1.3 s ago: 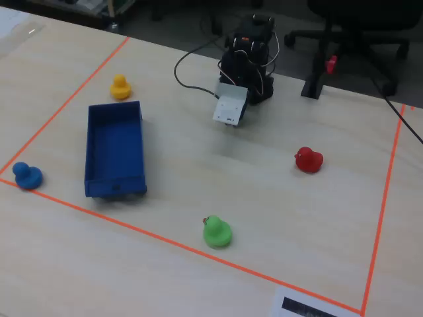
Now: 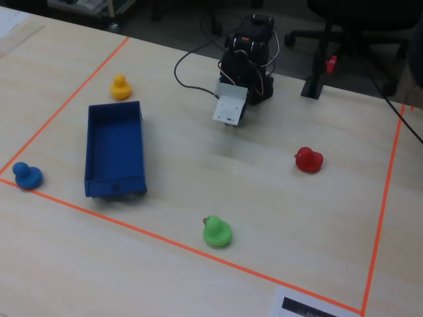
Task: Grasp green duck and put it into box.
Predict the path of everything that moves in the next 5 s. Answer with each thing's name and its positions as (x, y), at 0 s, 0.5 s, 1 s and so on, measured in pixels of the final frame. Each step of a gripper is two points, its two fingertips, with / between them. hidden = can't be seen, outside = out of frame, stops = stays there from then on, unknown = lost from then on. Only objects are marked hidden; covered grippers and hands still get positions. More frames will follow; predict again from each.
green rubber duck: (217, 232) (217, 232) (217, 232) (217, 232) (217, 232) (217, 232) (217, 232) (217, 232) (217, 232) (216, 232) (194, 212)
gripper: (228, 127)/(231, 127) (228, 127)/(231, 127) (228, 127)/(232, 128) (227, 133)/(227, 133) (229, 130)/(229, 130) (219, 172)/(233, 174) (209, 207)/(226, 210) (192, 217)/(222, 224) (200, 226)/(230, 232) (199, 233)/(218, 237) (199, 233)/(207, 235)

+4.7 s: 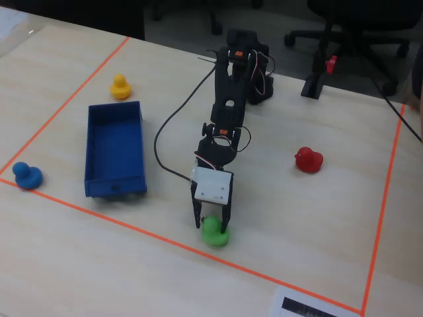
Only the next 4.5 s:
green rubber duck: (215, 232) (181, 199) (147, 167) (114, 133) (105, 108) (115, 113) (111, 124) (114, 128) stops
gripper: (199, 233)/(217, 237) (198, 232)/(204, 234) (174, 196)/(180, 198) (91, 127)/(94, 130) (96, 105)/(98, 108) (108, 104)/(113, 113) (124, 97)/(126, 98) (216, 113)/(216, 113) (231, 126)/(231, 126) (231, 127)/(231, 127)

